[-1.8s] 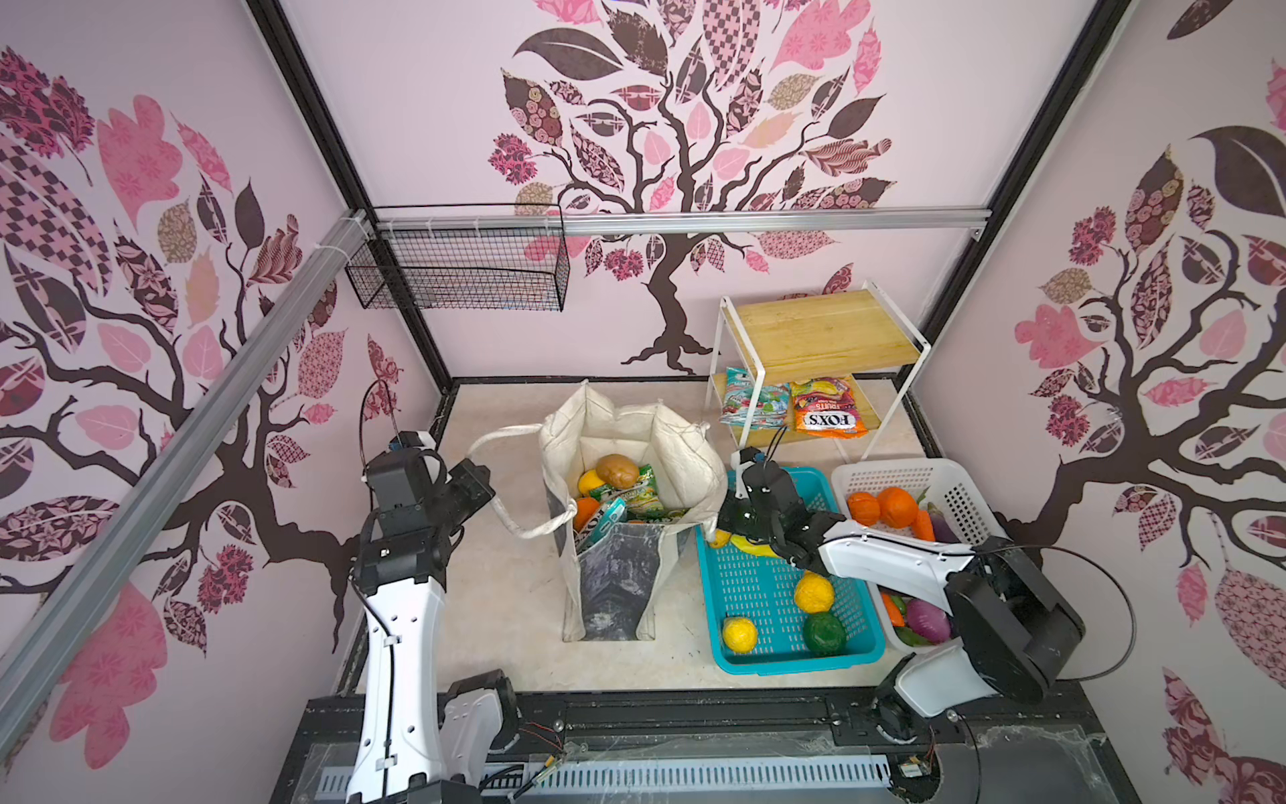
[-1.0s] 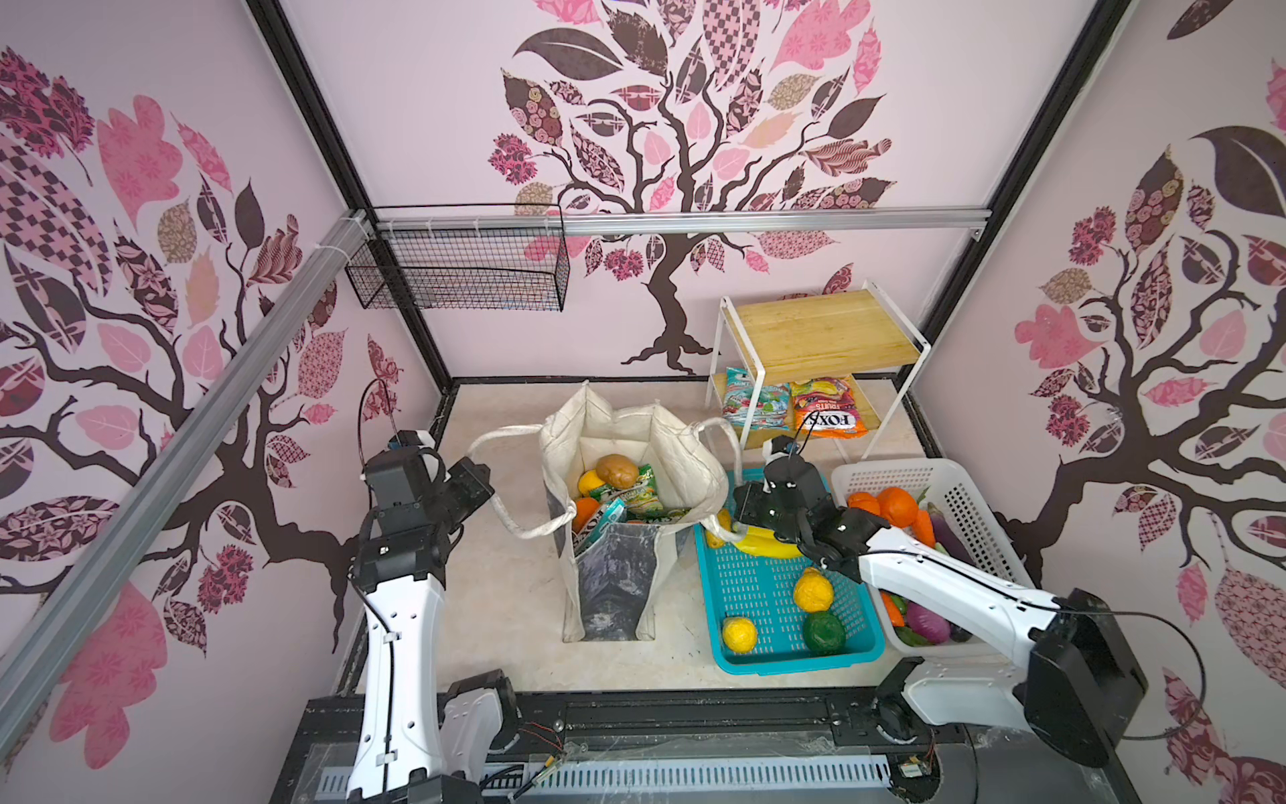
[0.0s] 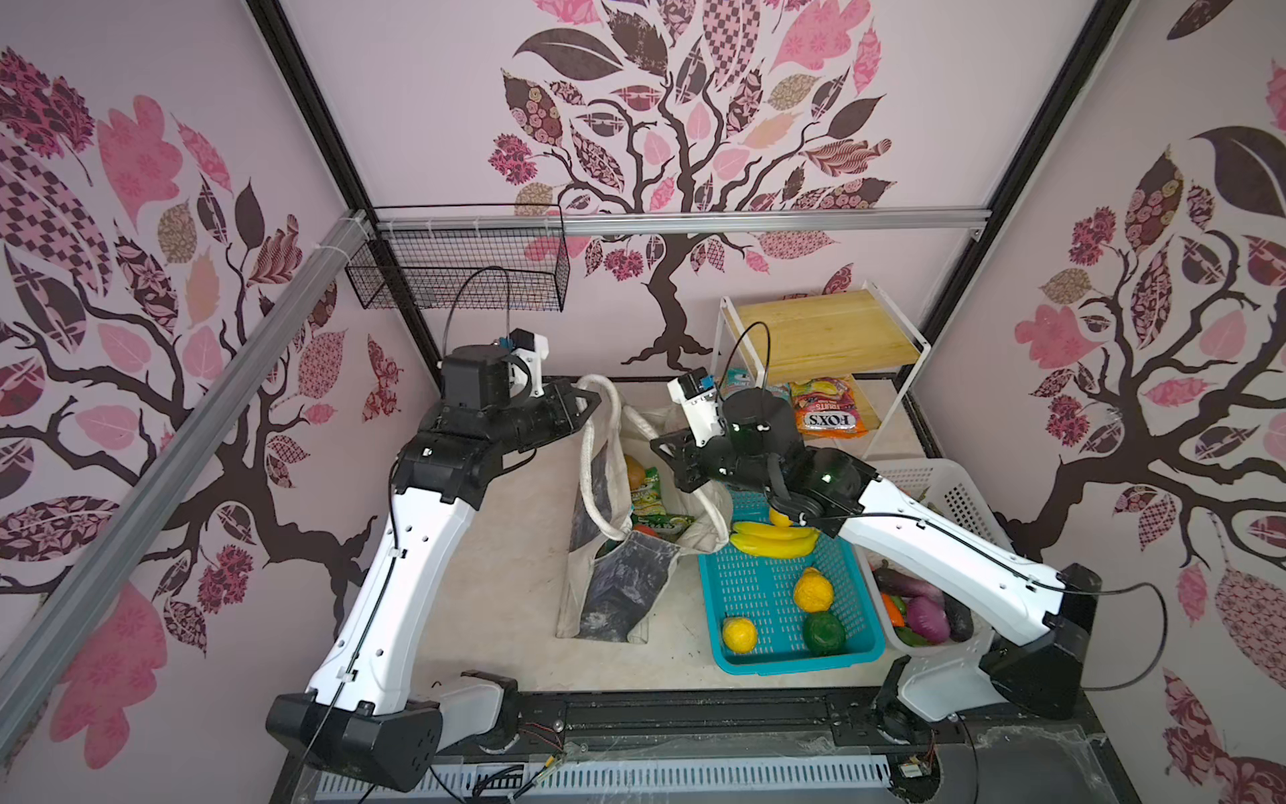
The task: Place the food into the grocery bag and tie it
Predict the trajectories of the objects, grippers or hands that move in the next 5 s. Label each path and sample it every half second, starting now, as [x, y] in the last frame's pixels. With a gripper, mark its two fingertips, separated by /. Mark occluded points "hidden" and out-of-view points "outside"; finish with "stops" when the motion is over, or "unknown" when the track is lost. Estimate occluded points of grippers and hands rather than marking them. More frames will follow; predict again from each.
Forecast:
robot's left gripper: [593, 400]/[596, 398] [626, 404]/[630, 403] [657, 414]/[666, 413] [595, 388]/[646, 389] [561, 366]/[625, 363] [535, 422]/[573, 406] [614, 444]/[627, 432] [619, 451]/[626, 446] [613, 422]/[615, 421] [607, 409]/[610, 408] [602, 414]/[604, 413]
robot's right gripper: [651, 444]/[654, 443] [622, 490]/[624, 488] [627, 497]/[628, 494] [611, 497]/[612, 494] [608, 494]/[610, 492] [609, 494]/[611, 492] [608, 501]/[609, 499] [608, 505]/[610, 503] [614, 497]/[627, 478] [661, 489]/[684, 459] [663, 471]/[679, 446]

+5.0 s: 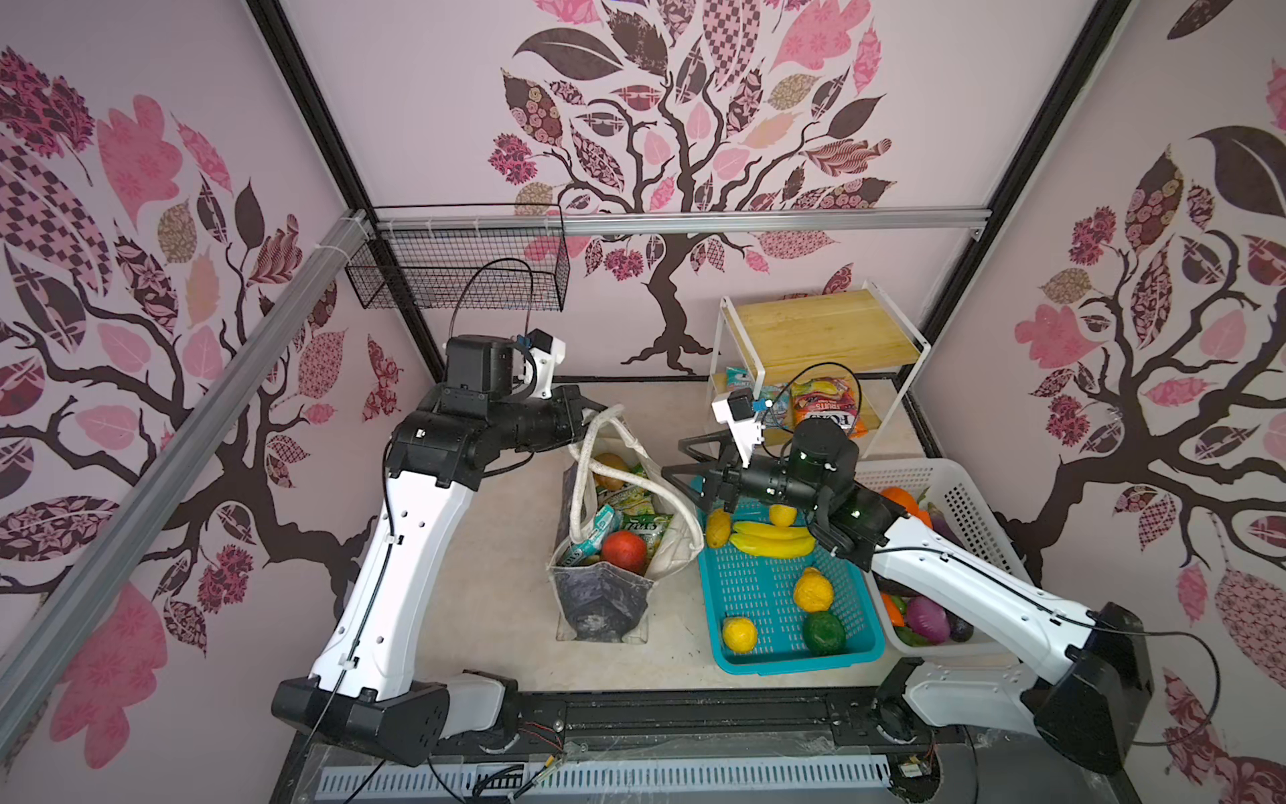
cream canvas grocery bag: [621, 527] [619, 527] [617, 527] [615, 527] [605, 532] [603, 533] [607, 527] [616, 534] [608, 523] [587, 508] [574, 504]
robot's left gripper: [602, 414]/[604, 413] [603, 416]/[606, 415] [601, 423]/[604, 422] [601, 423]/[604, 423] [592, 422]/[595, 422] [589, 426]/[592, 425] [543, 425]/[546, 424] [530, 446]/[532, 444] [487, 435]/[489, 433] [455, 433]/[458, 430] [454, 431]/[457, 429]
robot's right gripper: [663, 471]/[679, 446] [642, 508]/[651, 480] [607, 522]/[608, 491] [576, 539]/[570, 498] [545, 537]/[539, 501] [550, 524]/[549, 518] [597, 493]/[599, 488] [635, 467]/[638, 465] [600, 433]/[604, 432] [597, 430]/[600, 429] [657, 432]/[661, 431]

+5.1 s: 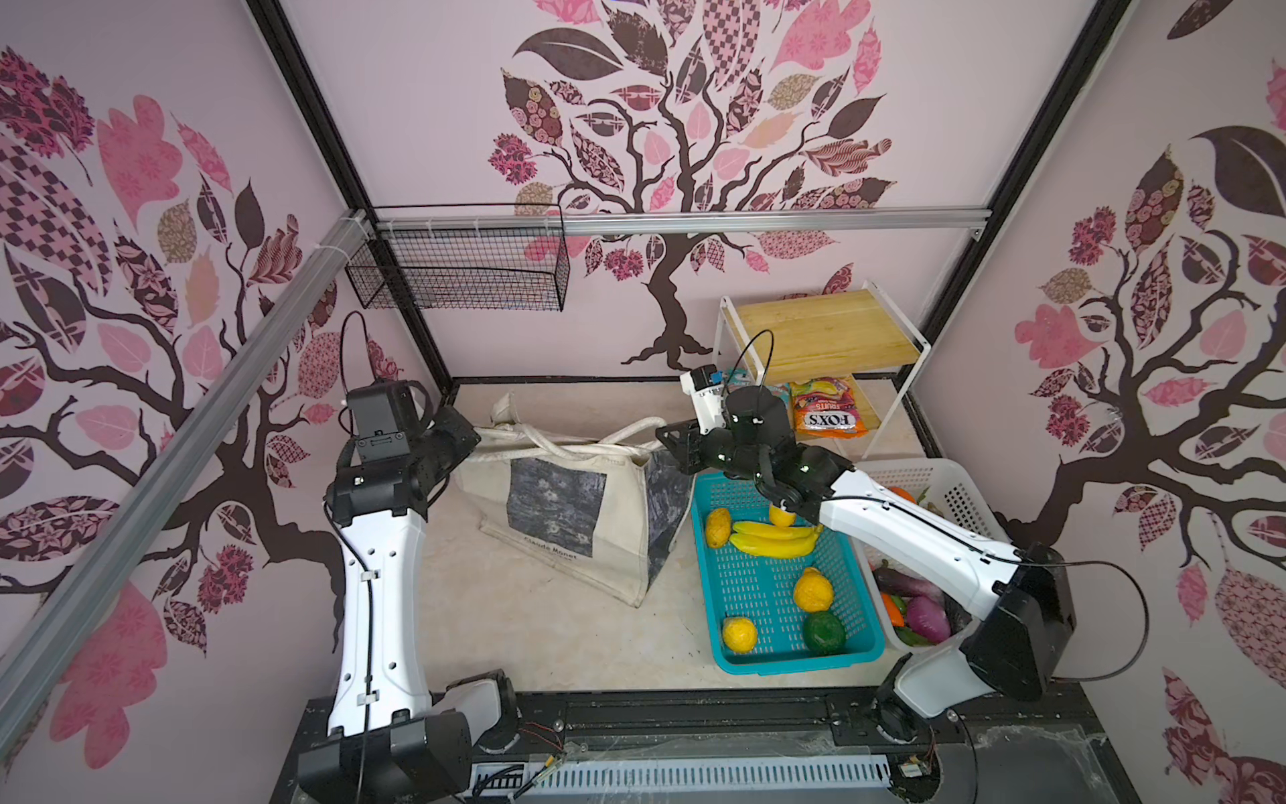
robot's left gripper: [456, 431]/[459, 429] [456, 433]/[458, 430] [449, 438]/[451, 435] [452, 439]/[454, 436] [451, 439]/[455, 432] [403, 447]/[429, 411] [396, 479]/[439, 439] [440, 523]/[485, 493] [467, 512]/[517, 493] [483, 494]/[537, 483] [476, 485]/[527, 475]
robot's right gripper: [663, 430]/[667, 429] [666, 425]/[670, 424] [667, 427]/[670, 426] [666, 429]/[669, 427] [670, 428]/[676, 425] [700, 412]/[724, 401] [755, 443]/[803, 432] [820, 477]/[871, 486] [840, 493]/[891, 508] [846, 488]/[899, 503] [842, 479]/[894, 492]

